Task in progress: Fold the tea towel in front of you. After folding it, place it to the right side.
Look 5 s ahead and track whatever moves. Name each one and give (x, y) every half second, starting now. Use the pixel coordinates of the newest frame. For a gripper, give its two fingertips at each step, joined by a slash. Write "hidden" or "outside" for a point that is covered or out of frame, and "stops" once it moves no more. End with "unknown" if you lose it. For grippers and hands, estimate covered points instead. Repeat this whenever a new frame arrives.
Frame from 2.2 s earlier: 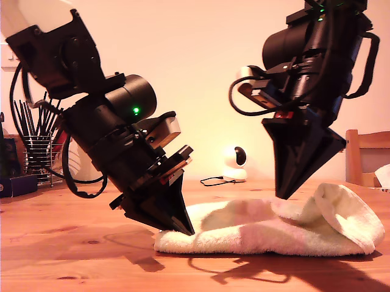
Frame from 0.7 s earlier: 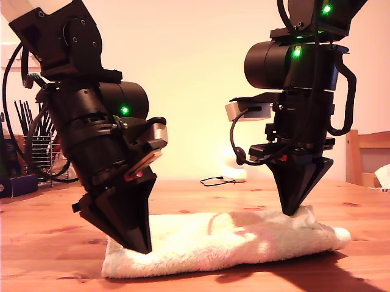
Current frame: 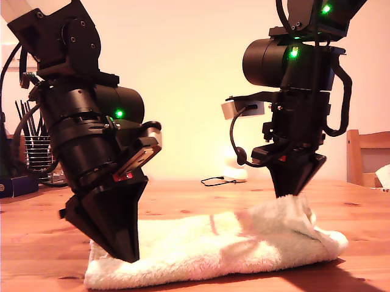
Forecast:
cream and pink tea towel: (216, 243) (221, 247) (229, 249) (218, 250) (202, 247) (186, 244) (183, 243) stops
robot's left gripper: (131, 277)/(131, 277) (143, 284)/(143, 284) (159, 281)/(159, 281) (161, 278)/(161, 278) (174, 277)/(174, 277) (206, 274)/(206, 274) (210, 254)/(210, 254) (195, 224)/(195, 224) (195, 217)/(196, 217) (177, 237)/(177, 237) (163, 250)/(163, 250)
robot's right gripper: (283, 210)/(283, 209) (255, 193)/(256, 193) (277, 218)/(278, 218) (285, 247)/(286, 247) (233, 233)/(234, 233) (199, 227)/(199, 227) (193, 224)/(194, 224) (204, 159)/(205, 159) (229, 195)/(230, 195) (208, 226)/(232, 238) (211, 262)/(246, 276)

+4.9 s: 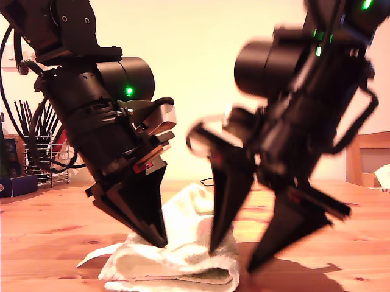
cream and pink tea towel: (183, 243) (179, 244) (173, 253) (167, 261) (172, 248) (178, 233) (191, 224) (205, 219) (203, 215) (198, 228) (192, 220)
robot's left gripper: (166, 248)/(166, 248) (166, 250)/(166, 250) (143, 246)/(143, 246) (153, 234)/(153, 234) (180, 240)/(180, 240) (184, 255)/(184, 255) (187, 258)/(187, 258) (211, 253)/(211, 253) (177, 193)/(177, 193) (147, 204)/(147, 204) (150, 200)/(151, 200)
robot's right gripper: (210, 257)/(245, 272) (198, 261)/(232, 277) (202, 279)/(206, 281) outside (203, 224)/(207, 227) (205, 190)/(208, 193) (218, 169)/(220, 172) (222, 170)/(225, 172) (224, 170)/(226, 173) (216, 186)/(218, 189) (189, 164)/(200, 179)

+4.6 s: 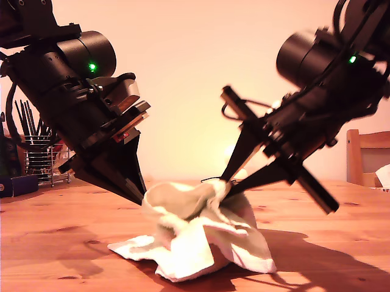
cream and pink tea towel: (197, 231) (190, 217) (186, 211) (184, 214) (181, 217) (174, 219) (167, 218) (162, 220) (173, 232) stops
robot's left gripper: (148, 203)/(148, 203) (150, 194)/(150, 194) (149, 166)/(149, 166) (157, 193)/(157, 193) (150, 237)/(150, 237) (138, 241)/(138, 241) (133, 241)/(133, 241) (136, 240)/(136, 240) (147, 245)/(147, 245) (137, 196)/(137, 196) (110, 182)/(110, 182)
robot's right gripper: (213, 195)/(215, 198) (189, 161)/(200, 176) (179, 155)/(189, 170) (177, 152)/(186, 167) (174, 152)/(184, 167) (189, 170)/(202, 185) (227, 199)/(228, 200) (187, 194)/(188, 195) (163, 203)/(164, 204) (161, 216)/(161, 216) (172, 201)/(172, 202)

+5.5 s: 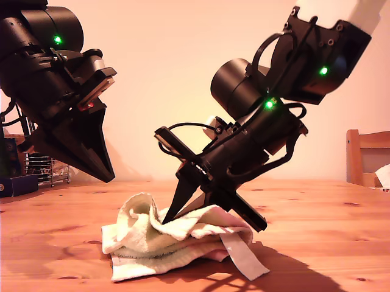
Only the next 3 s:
cream and pink tea towel: (177, 239) (230, 238) (367, 230) (363, 229) (358, 227) stops
robot's left gripper: (112, 180)/(112, 180) (112, 181)/(112, 181) (110, 182)/(110, 182) (124, 170)/(124, 170) (132, 82)/(132, 82) outside outside
robot's right gripper: (161, 229)/(161, 230) (216, 238)/(217, 238) (377, 231)/(377, 230) (357, 211)/(358, 210) (308, 115)/(309, 115) (264, 15)/(265, 15) outside

